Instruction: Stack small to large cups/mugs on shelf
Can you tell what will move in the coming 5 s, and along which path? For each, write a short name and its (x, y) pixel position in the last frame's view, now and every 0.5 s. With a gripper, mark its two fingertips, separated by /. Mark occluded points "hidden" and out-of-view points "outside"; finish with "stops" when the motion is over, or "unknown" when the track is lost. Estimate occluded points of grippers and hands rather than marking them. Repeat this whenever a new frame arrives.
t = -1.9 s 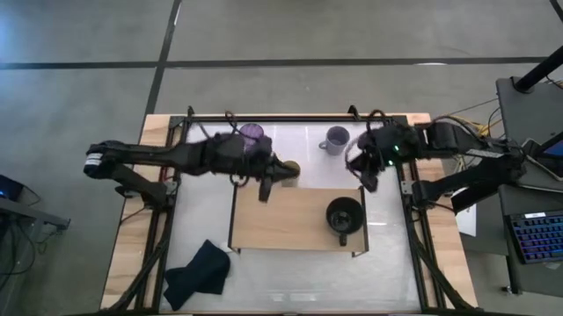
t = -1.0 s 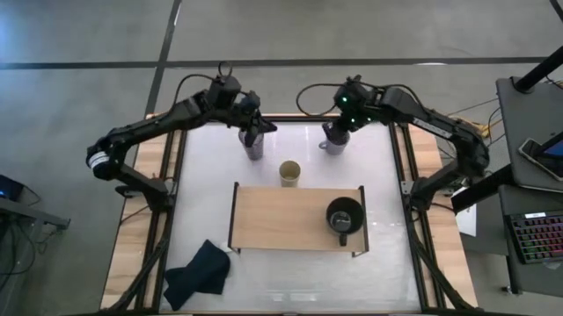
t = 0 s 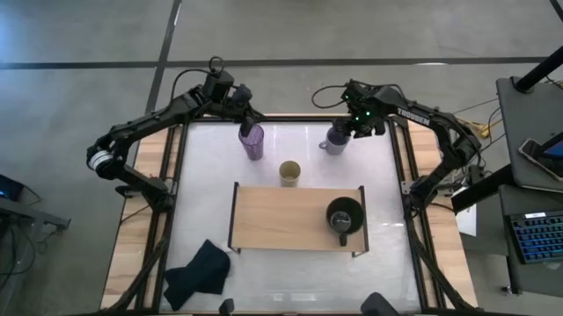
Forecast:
lavender mug: (335, 141) (335, 141) (336, 141) (336, 140) (331, 137) (321, 149) (310, 172) (305, 196) (308, 213) (306, 217) (308, 218)
robot's left gripper: (266, 118)/(266, 118) (264, 121)/(264, 121) (264, 121)/(264, 121) (264, 121)/(264, 121) (264, 121)/(264, 121) (264, 121)/(264, 121) (261, 132)/(261, 132) (248, 148)/(248, 148) (246, 163)/(246, 163) (246, 161)/(246, 161) (252, 163)/(252, 163)
robot's right gripper: (343, 137)/(352, 137) (342, 136)/(350, 136) (346, 134)/(349, 134) (346, 134)/(346, 134) (342, 129)/(342, 128) (332, 136)/(332, 136) (318, 159)/(318, 159) (307, 179)/(307, 179) (309, 197)/(309, 196) stops

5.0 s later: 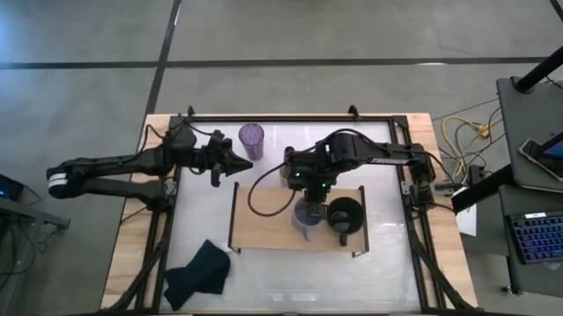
robot's right gripper: (307, 200)/(307, 200) (309, 205)/(309, 204) (307, 204)/(307, 202) (305, 201)/(305, 200) (306, 201)/(306, 199) (308, 201)/(308, 200) (307, 205)/(308, 203) (306, 204)/(306, 202) (303, 207)/(304, 200) (301, 181)/(302, 175) (294, 156)/(298, 152)

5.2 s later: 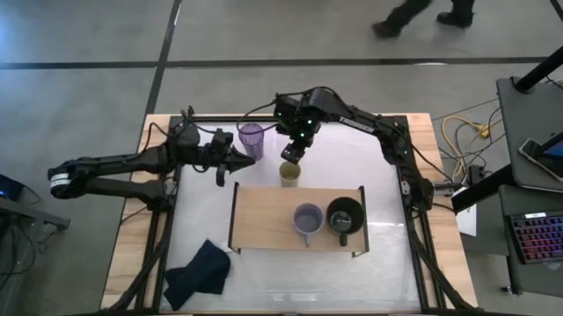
beige cup: (289, 175) (289, 175) (289, 175) (289, 175) (289, 175) (288, 166) (283, 158) (283, 176) (280, 187) (276, 194) (277, 215)
robot's left gripper: (255, 160)/(255, 160) (248, 143)/(248, 143) (246, 141)/(246, 141) (246, 141)/(246, 141) (246, 142)/(246, 142) (233, 137)/(233, 137) (240, 140)/(240, 140) (245, 137)/(245, 137) (249, 166)/(249, 166) (257, 181)/(257, 181) (260, 201)/(260, 201)
robot's right gripper: (292, 158)/(296, 153) (292, 157)/(296, 152) (293, 166)/(297, 161) (291, 168)/(295, 163) (293, 167)/(293, 167) (290, 156)/(290, 156) (293, 145)/(293, 145) (292, 163)/(292, 162) (286, 183)/(286, 183) (281, 180)/(281, 180) (280, 201)/(280, 201)

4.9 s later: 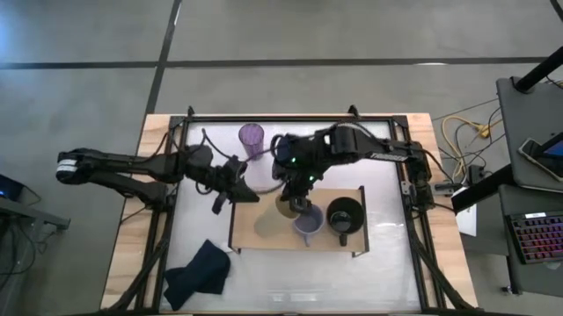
robot's left gripper: (259, 198)/(259, 198) (259, 204)/(259, 204) (257, 216)/(257, 216) (262, 219)/(262, 219) (263, 219)/(263, 219) (263, 218)/(263, 218) (263, 219)/(263, 219) (264, 215)/(264, 215) (262, 210)/(262, 210) (238, 159)/(238, 159) (236, 130)/(238, 132)
robot's right gripper: (281, 199)/(281, 199) (277, 197)/(277, 197) (277, 193)/(277, 193) (279, 195)/(279, 195) (279, 199)/(279, 199) (277, 200)/(277, 197) (274, 205)/(275, 200) (277, 197)/(278, 192) (277, 192)/(278, 187) (275, 158)/(276, 153) (281, 131)/(284, 127)

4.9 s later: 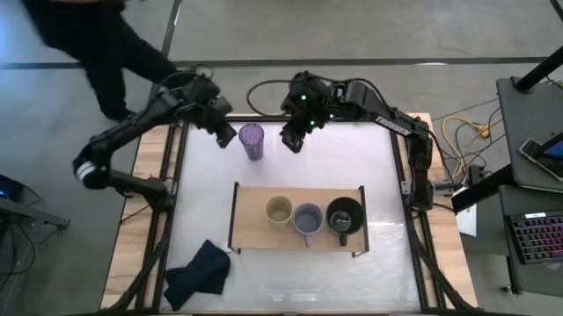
translucent purple tumbler: (252, 141) (252, 141) (251, 141) (250, 142) (246, 146) (237, 156) (235, 185) (242, 204) stops
robot's left gripper: (234, 131)/(235, 133) (238, 117)/(243, 122) (238, 124)/(242, 129) (240, 131)/(244, 135) (241, 129)/(242, 129) (226, 129)/(226, 129) (227, 168)/(227, 168) (237, 186)/(237, 186) stops
robot's right gripper: (280, 134)/(282, 130) (288, 128)/(291, 124) (288, 127)/(291, 123) (289, 127)/(292, 123) (294, 127)/(297, 123) (307, 126)/(310, 122) (292, 139)/(295, 135) (285, 166)/(286, 164) (265, 185)/(265, 184) (260, 193)/(261, 191) (253, 195)/(253, 194)

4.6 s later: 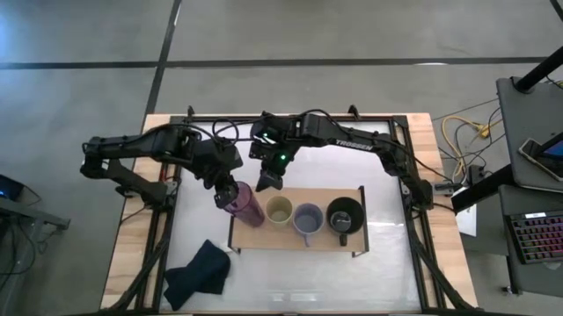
robot's left gripper: (237, 187)/(237, 187) (235, 187)/(235, 187) (236, 186)/(236, 186) (235, 184)/(237, 187) (235, 187)/(237, 191) (239, 191)/(240, 194) (237, 186)/(238, 189) (210, 161)/(209, 166) (199, 154)/(196, 159) (185, 165)/(182, 170) (179, 164)/(177, 170)
robot's right gripper: (257, 191)/(257, 190) (254, 195)/(254, 194) (257, 196)/(257, 195) (257, 196)/(257, 194) (257, 196)/(257, 194) (261, 191)/(261, 189) (261, 182)/(262, 180) (270, 144)/(271, 142) (326, 148)/(325, 145) (333, 190)/(332, 186) (375, 174)/(373, 171)

